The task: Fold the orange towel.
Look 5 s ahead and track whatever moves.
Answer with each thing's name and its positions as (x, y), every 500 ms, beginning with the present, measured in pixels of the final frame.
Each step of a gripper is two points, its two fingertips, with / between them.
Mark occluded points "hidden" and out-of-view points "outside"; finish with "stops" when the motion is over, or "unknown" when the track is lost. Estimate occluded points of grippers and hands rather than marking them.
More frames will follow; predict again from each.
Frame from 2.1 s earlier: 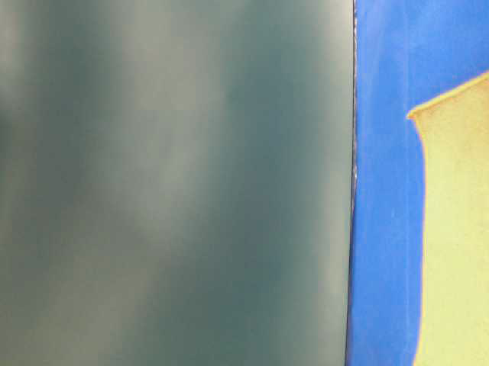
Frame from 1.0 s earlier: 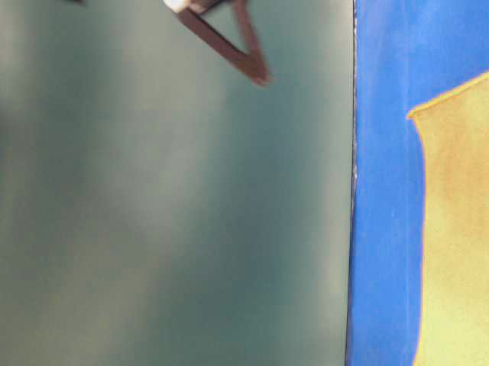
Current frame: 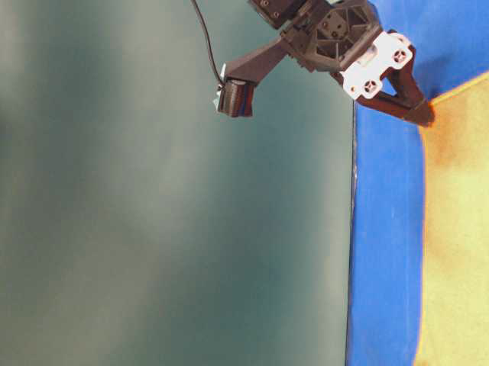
orange towel: (458, 233) (451, 230) (443, 227) (441, 213) (462, 150) (483, 87) hidden hidden hidden hidden hidden
right gripper: (427, 125)/(432, 120) (408, 124)/(413, 119) (388, 123)/(393, 119) (382, 118)/(386, 114) (431, 94)/(433, 90) (480, 70)/(480, 66) (487, 63)/(487, 60) (487, 64)/(487, 60) (458, 82)/(463, 75) (442, 100)/(450, 91) (487, 98)/(487, 92)

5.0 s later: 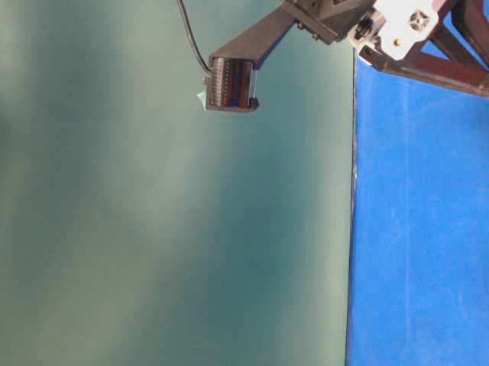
orange towel: hidden hidden (451, 203) (422, 203) (397, 214) (388, 221) (389, 169) (397, 63) (423, 91) (435, 126) (434, 123)
right gripper: (487, 98)/(487, 92) (487, 91)/(487, 87) (452, 87)/(454, 83) (359, 88)/(365, 82) (302, 124)/(308, 119) (274, 177)/(277, 173) (266, 187)/(270, 184) (283, 129)/(286, 125) (311, 152)/(315, 148) (329, 172)/(333, 168) (327, 170)/(332, 166)
left gripper: outside outside outside outside outside (335, 250)/(345, 258) (328, 146)/(339, 155) (320, 13)/(331, 21) (393, 74)/(404, 82) (443, 141)/(457, 150) (422, 142)/(485, 140)

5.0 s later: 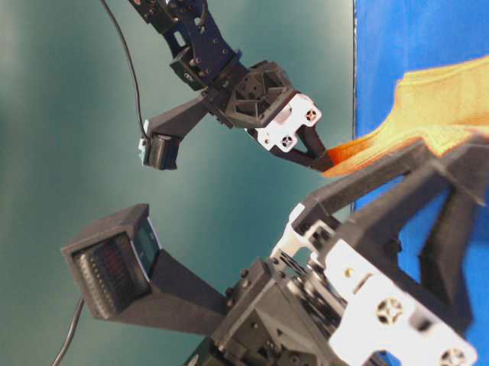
orange towel: (434, 122) (442, 151) (442, 152) (442, 153) (442, 153) (442, 153) (442, 153) (442, 153) (441, 153) (435, 156) (430, 158)
right gripper: (327, 170)/(332, 165) (325, 172)/(331, 168) (269, 112)/(275, 108) (244, 34)/(251, 31) (252, 18)/(258, 16) (270, 48)/(276, 44) (304, 78)/(310, 72) (393, 102)/(399, 96) (405, 99)/(411, 94) (394, 102)/(399, 97) (383, 105)/(387, 101)
left gripper: (423, 142)/(486, 140) (388, 151)/(455, 152) (227, 229)/(251, 260) (192, 304)/(201, 335) (208, 309)/(216, 332) (236, 264)/(246, 278) (278, 223)/(288, 228) (370, 201)/(378, 206) (396, 209)/(402, 213) (385, 212)/(391, 216) (374, 215)/(380, 219)

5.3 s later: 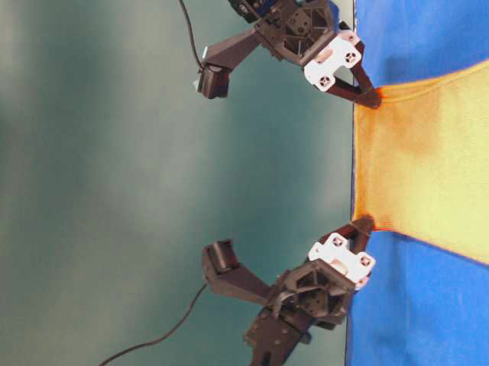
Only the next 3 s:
orange towel: (426, 160) (419, 160) (432, 158) (466, 154) stops
right gripper: (376, 107)/(380, 103) (362, 100)/(367, 95) (390, 85)/(395, 80) (474, 67)/(478, 61) (486, 74)/(487, 63) (419, 77)/(430, 70) (255, 10)/(261, 7)
left gripper: (368, 217)/(373, 220) (350, 219)/(357, 224) (384, 235)/(392, 241) (470, 258)/(481, 265) (469, 261)/(487, 265) (390, 264)/(424, 282) (240, 354)/(252, 361)

